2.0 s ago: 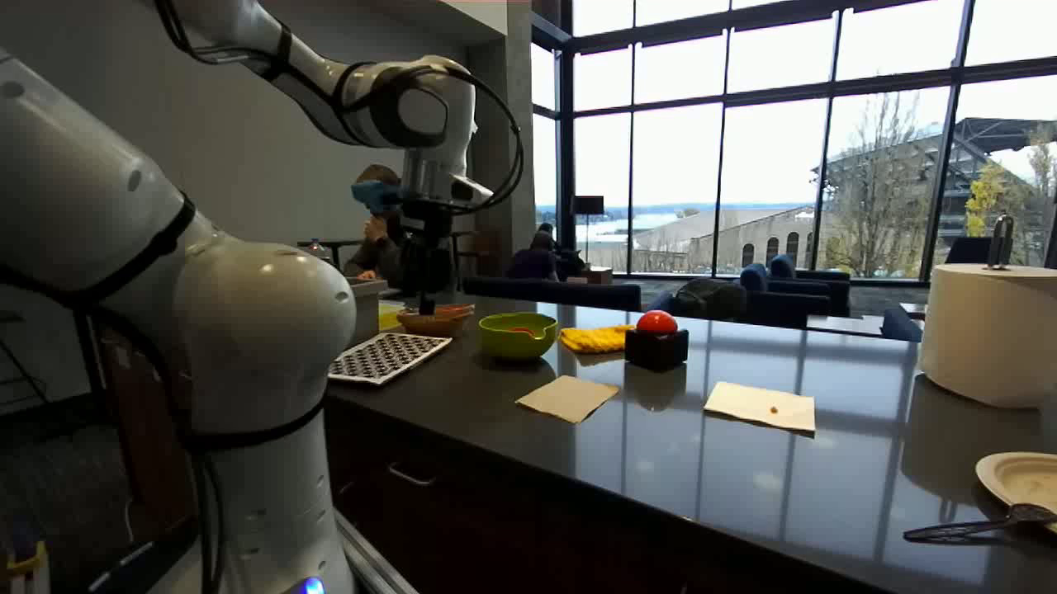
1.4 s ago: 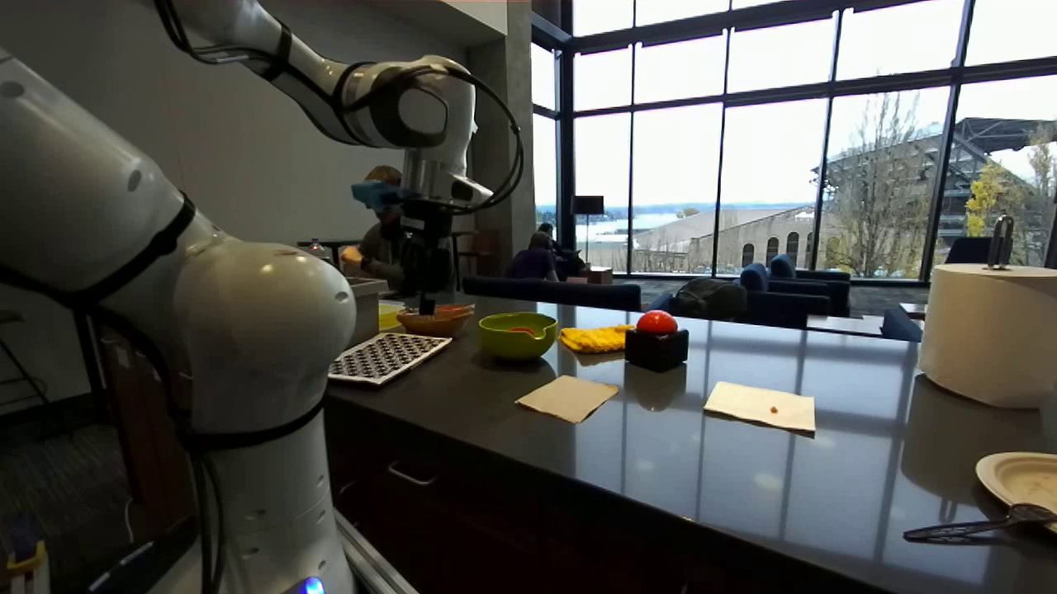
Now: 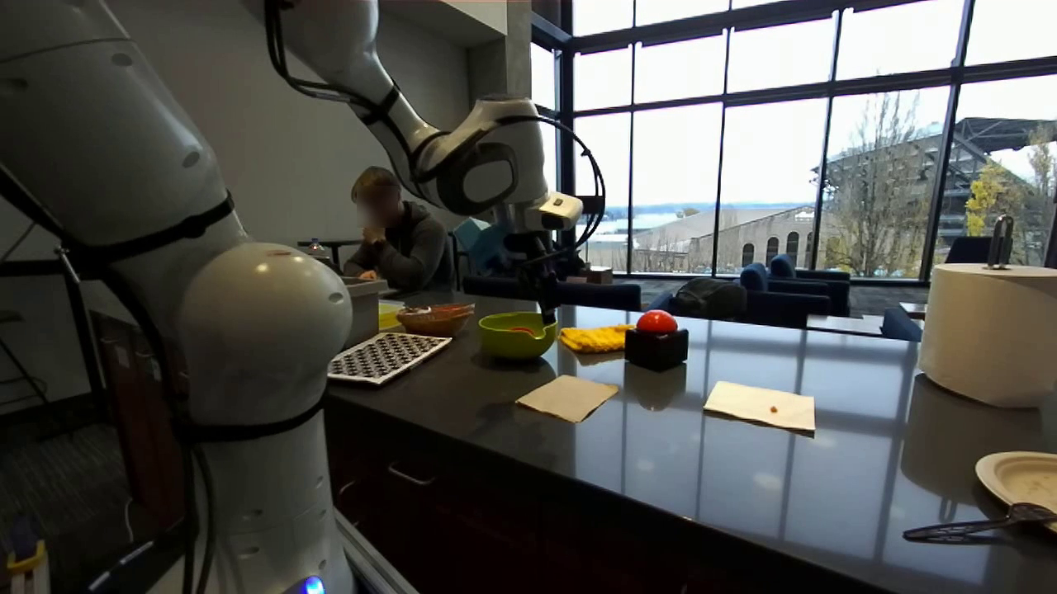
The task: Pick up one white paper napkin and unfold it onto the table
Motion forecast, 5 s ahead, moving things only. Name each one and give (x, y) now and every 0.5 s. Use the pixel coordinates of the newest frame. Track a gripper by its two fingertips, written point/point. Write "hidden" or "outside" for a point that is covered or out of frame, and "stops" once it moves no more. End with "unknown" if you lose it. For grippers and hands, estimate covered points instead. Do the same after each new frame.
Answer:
black robot gripper: (535, 318)/(550, 325) (547, 337)/(565, 347) (548, 342)/(566, 351) (549, 342)/(567, 352) (557, 345)/(581, 361) (565, 349)/(596, 370) (573, 358)/(613, 380) (582, 360)/(622, 381) (583, 365)/(621, 386) (584, 374)/(619, 396) (584, 376)/(620, 399)

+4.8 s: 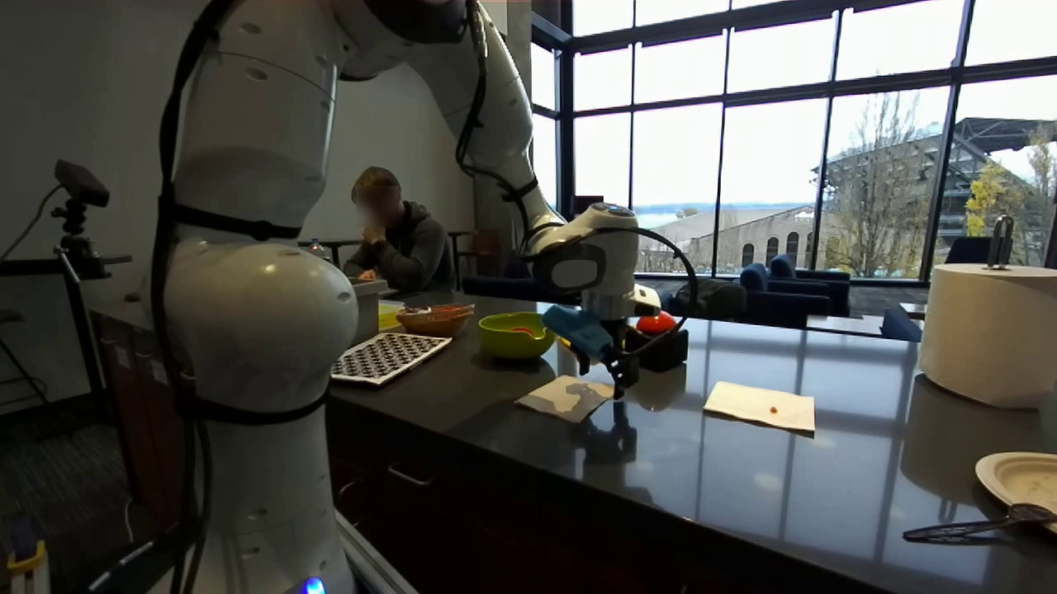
black robot gripper: (583, 376)/(619, 399) (586, 376)/(621, 399) (588, 373)/(622, 396) (583, 377)/(621, 396) (583, 381)/(618, 397) (584, 386)/(615, 398) (586, 390)/(612, 399) (591, 394)/(610, 399) (597, 394)/(606, 397) (604, 391)/(609, 393) (608, 379)/(613, 381)

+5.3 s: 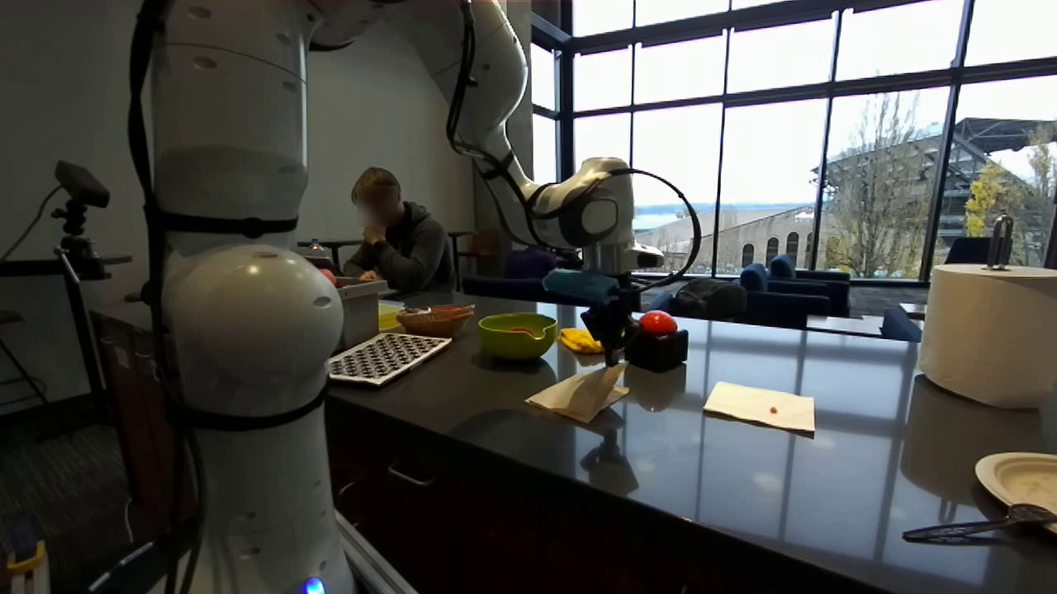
white paper napkin: (580, 393) (573, 384) (566, 375) (560, 370) (555, 371) (551, 371) (546, 370) (540, 371) (529, 379) (511, 391) (480, 400)
black robot gripper: (609, 366)/(614, 368) (591, 355)/(596, 356) (573, 343)/(578, 343) (557, 334)/(562, 334) (542, 333)/(547, 333) (529, 331)/(534, 331) (521, 326)/(526, 326) (511, 324)/(516, 324) (492, 338)/(497, 339) (472, 355)/(477, 356) (446, 363)/(451, 365)

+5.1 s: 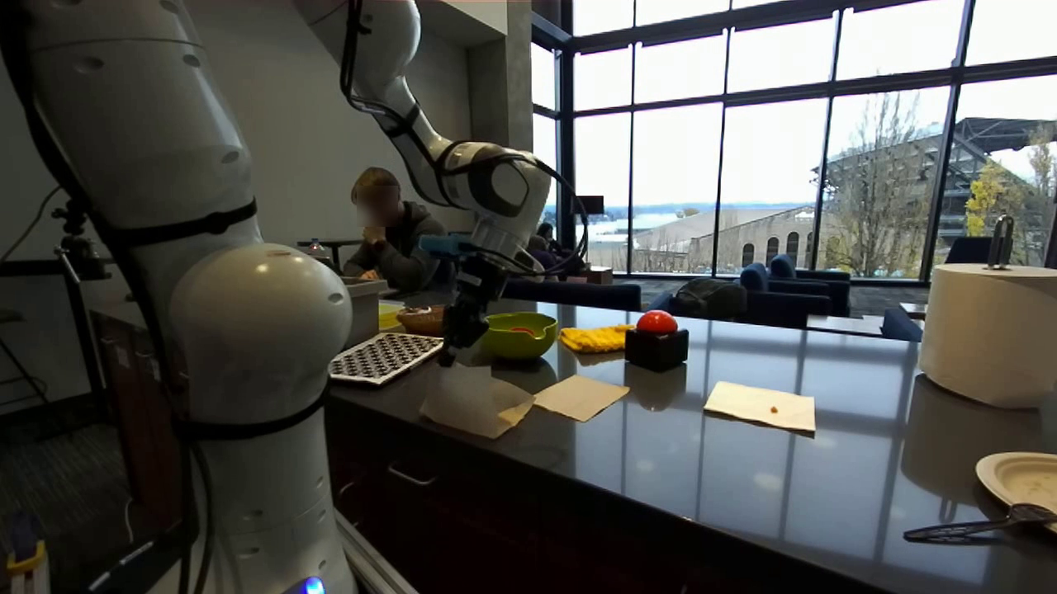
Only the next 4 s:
white paper napkin: (476, 401) (491, 390) (526, 382) (563, 374) (600, 366) (616, 382) (654, 401) (665, 420) (667, 429)
black robot gripper: (443, 365)/(448, 366) (477, 341)/(482, 343) (523, 327)/(528, 329) (569, 314)/(574, 315) (616, 300)/(621, 302) (658, 335)/(663, 337) (690, 345)/(696, 348) stops

